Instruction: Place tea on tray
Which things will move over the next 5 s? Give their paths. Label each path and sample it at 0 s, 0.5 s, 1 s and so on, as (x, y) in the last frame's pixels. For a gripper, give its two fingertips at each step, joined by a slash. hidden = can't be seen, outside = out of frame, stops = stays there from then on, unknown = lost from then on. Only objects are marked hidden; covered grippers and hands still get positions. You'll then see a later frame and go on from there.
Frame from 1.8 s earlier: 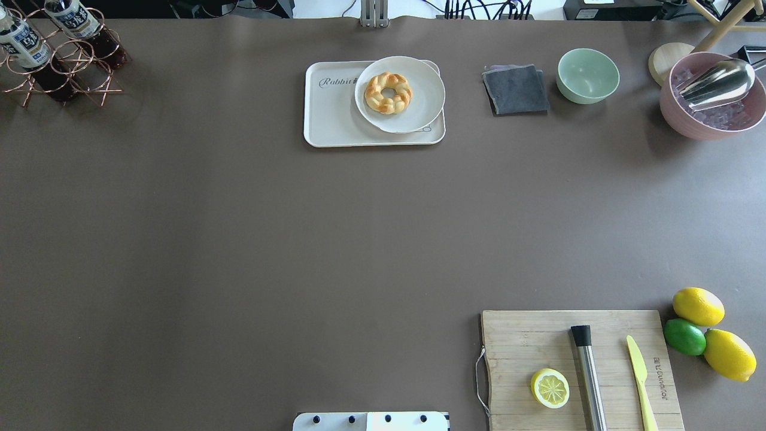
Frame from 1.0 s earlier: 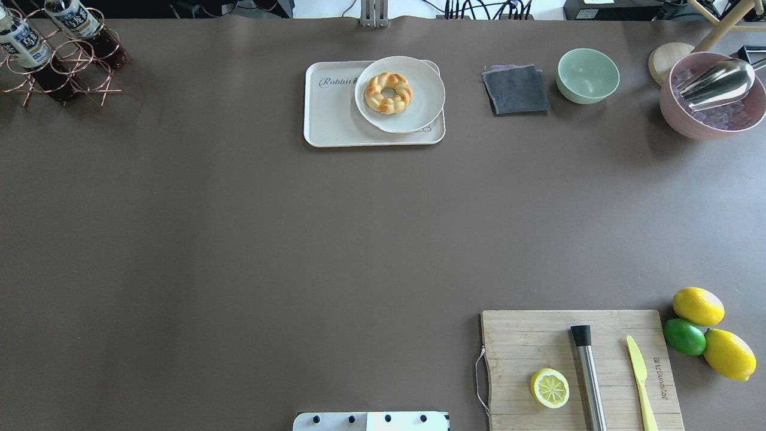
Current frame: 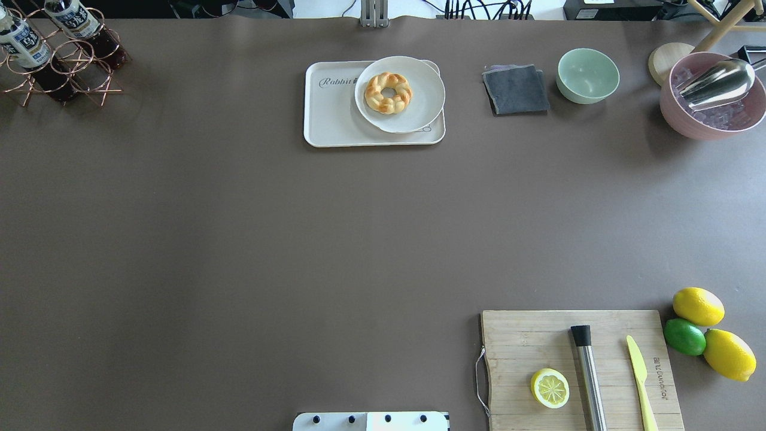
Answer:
right gripper: outside outside outside (761, 121)/(756, 111) (717, 113)/(712, 103) (666, 111)/(661, 101) (615, 110)/(610, 100) (598, 110)/(594, 99) stops

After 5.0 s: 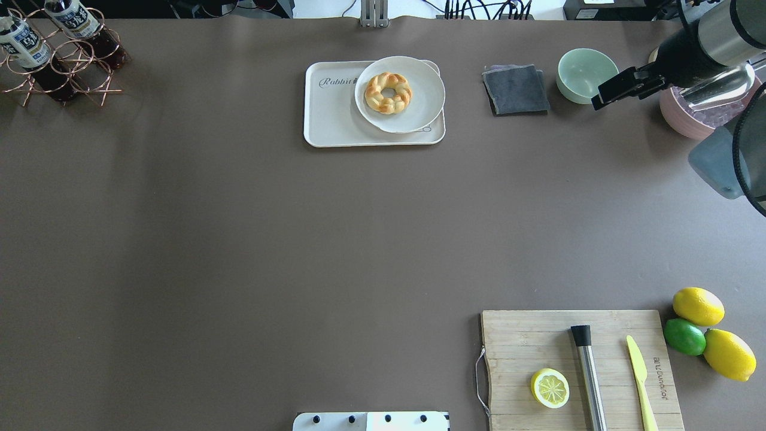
tea bottle with white cap: (35, 56) (34, 55) (34, 55) (33, 54) (25, 41) (7, 10) (8, 5) (63, 31) (191, 86) (291, 142) (346, 185)
left gripper: outside outside outside outside outside outside outside (43, 7)/(55, 0) (165, 60)/(172, 47) (281, 130)/(289, 113) (346, 182)/(354, 163)
right gripper: (596, 109)/(591, 98) (596, 109)/(592, 98) (597, 108)/(592, 97) (597, 108)/(592, 97) (597, 108)/(592, 97) (596, 108)/(592, 97) (579, 109)/(574, 98) (533, 118)/(528, 108) (490, 135)/(482, 123) (476, 147)/(468, 134) (471, 154)/(461, 141)

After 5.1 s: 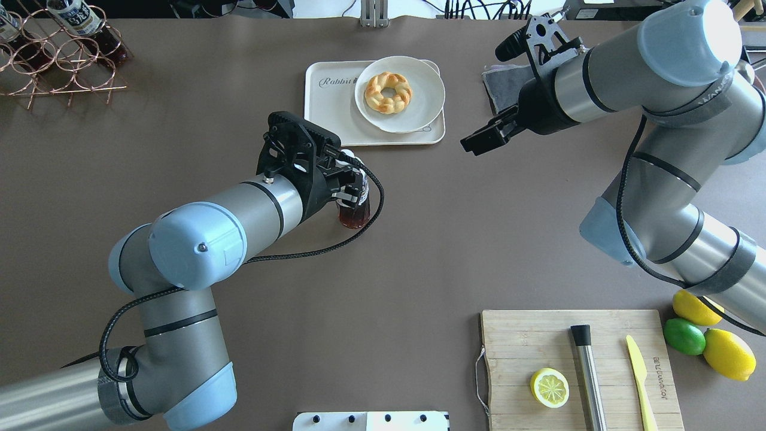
tea bottle with white cap: (352, 192) (360, 207) (364, 216) stops
left gripper: (352, 189)/(360, 170) (360, 204)/(369, 186) (367, 215)/(376, 195) (377, 225)/(385, 193) outside outside outside outside outside outside outside
right gripper: (470, 154)/(461, 141) (470, 155)/(461, 142) (470, 156)/(460, 142) (460, 159)/(449, 146) (391, 187)/(382, 172) (339, 211)/(330, 193) (338, 231)/(327, 211) (339, 245)/(328, 224) (341, 241)/(340, 216) (346, 227)/(358, 203) (348, 221)/(363, 202)

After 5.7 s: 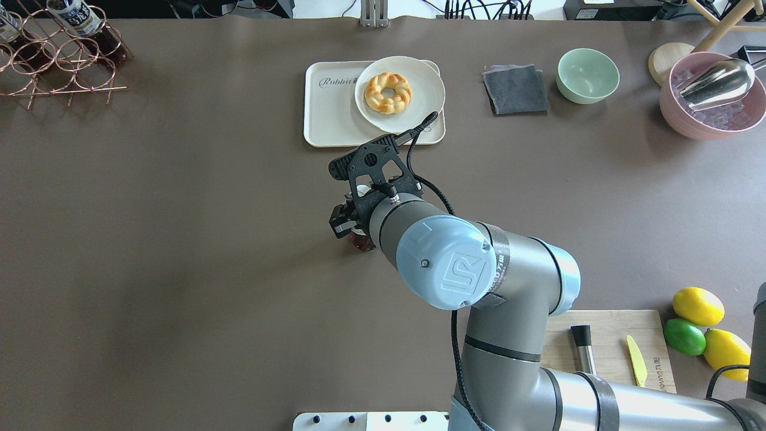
tea bottle with white cap: (365, 219) (356, 180) (341, 130) (322, 85) (321, 80) (324, 85) stops
right gripper: (352, 211)/(370, 201) (342, 163)/(361, 155) (326, 105)/(346, 99) (307, 55)/(327, 50) (305, 50)/(325, 45) (307, 53)/(328, 48) (302, 47)/(334, 40) (405, 64)/(426, 53) (549, 92)/(550, 75) outside outside

